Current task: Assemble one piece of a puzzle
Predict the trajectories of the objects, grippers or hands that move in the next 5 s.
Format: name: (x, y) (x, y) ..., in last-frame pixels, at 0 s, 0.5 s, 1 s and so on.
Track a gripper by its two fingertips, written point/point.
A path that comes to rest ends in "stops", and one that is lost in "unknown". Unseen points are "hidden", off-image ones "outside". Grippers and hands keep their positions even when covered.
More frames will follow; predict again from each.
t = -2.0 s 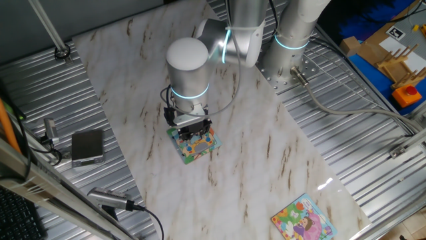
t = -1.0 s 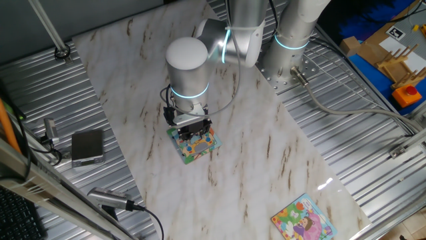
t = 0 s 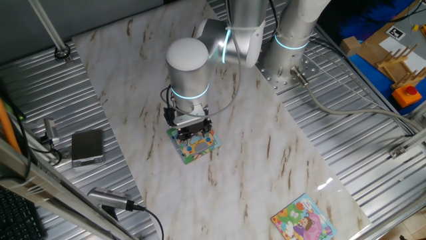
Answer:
gripper: (203, 136)/(188, 142) (199, 135)/(189, 139) (196, 132)/(188, 134) (189, 131)/(189, 131) (188, 132)/(188, 132) (187, 130)/(187, 130) stops

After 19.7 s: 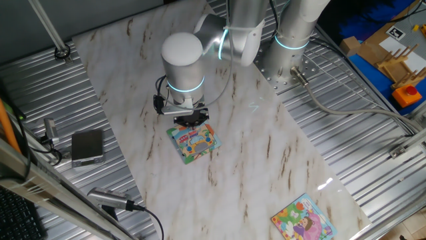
gripper: (193, 129)/(193, 129) (193, 129)/(193, 129) (193, 128)/(193, 128) (193, 130)/(193, 130) (193, 133)/(193, 133) (193, 133)/(193, 133) (186, 130)/(186, 130) (179, 125)/(179, 125) (178, 122)/(178, 122) (177, 122)/(177, 122) (160, 105)/(160, 105)

